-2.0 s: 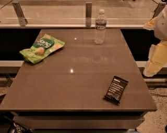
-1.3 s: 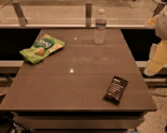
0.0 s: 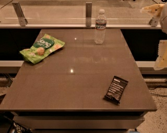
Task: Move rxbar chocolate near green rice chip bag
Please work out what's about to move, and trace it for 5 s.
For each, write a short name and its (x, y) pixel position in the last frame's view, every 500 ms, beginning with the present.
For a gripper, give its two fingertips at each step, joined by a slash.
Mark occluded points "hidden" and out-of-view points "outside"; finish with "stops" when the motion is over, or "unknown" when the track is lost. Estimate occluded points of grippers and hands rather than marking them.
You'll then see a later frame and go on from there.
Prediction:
robot gripper: (141, 11)/(156, 69) (135, 10)/(160, 63) (129, 12)/(164, 60) (127, 13)/(162, 60) (123, 15)/(160, 62) (117, 23)/(157, 68) (112, 32)/(155, 71) (106, 41)/(151, 74) (101, 49)/(146, 78) (97, 57)/(142, 84) (93, 65)/(137, 90)

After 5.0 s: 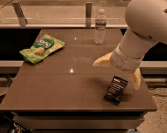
black rxbar chocolate bar: (116, 90) (116, 90) (116, 90) (116, 90) (116, 90) (116, 89) (115, 88) (115, 86) (114, 82) (115, 73) (112, 66)
robot gripper: (93, 65)/(137, 90) (92, 71)/(135, 96) (91, 77)/(133, 103) (97, 83)/(131, 102) (106, 89)/(129, 101) (107, 89)/(125, 99) (108, 89)/(121, 97) (107, 87)/(121, 95) (106, 83)/(120, 91) (107, 74)/(121, 82) (104, 68)/(119, 76)

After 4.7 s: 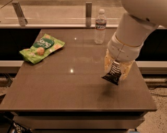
black rxbar chocolate bar: (115, 70) (111, 64) (106, 58) (102, 53) (96, 49) (91, 48) (86, 47) (82, 47) (77, 47) (74, 47) (71, 47)
robot gripper: (107, 72)/(122, 80) (103, 66)/(117, 74) (98, 59)/(112, 68) (94, 53)/(107, 62) (89, 49)/(101, 58) (83, 47)/(96, 56) (78, 47)/(90, 55) (74, 47)/(85, 54) (69, 47)/(80, 54) (66, 47)/(76, 54) (63, 47)/(72, 54)

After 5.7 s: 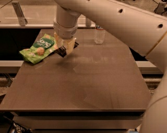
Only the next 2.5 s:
black rxbar chocolate bar: (67, 47) (66, 49) (65, 52) (64, 53) (62, 51) (61, 55)
robot gripper: (59, 47)/(68, 54) (58, 49)/(67, 56) (58, 51)/(66, 58) (57, 53)/(66, 59) (55, 51)/(63, 57) (48, 43)/(71, 62)

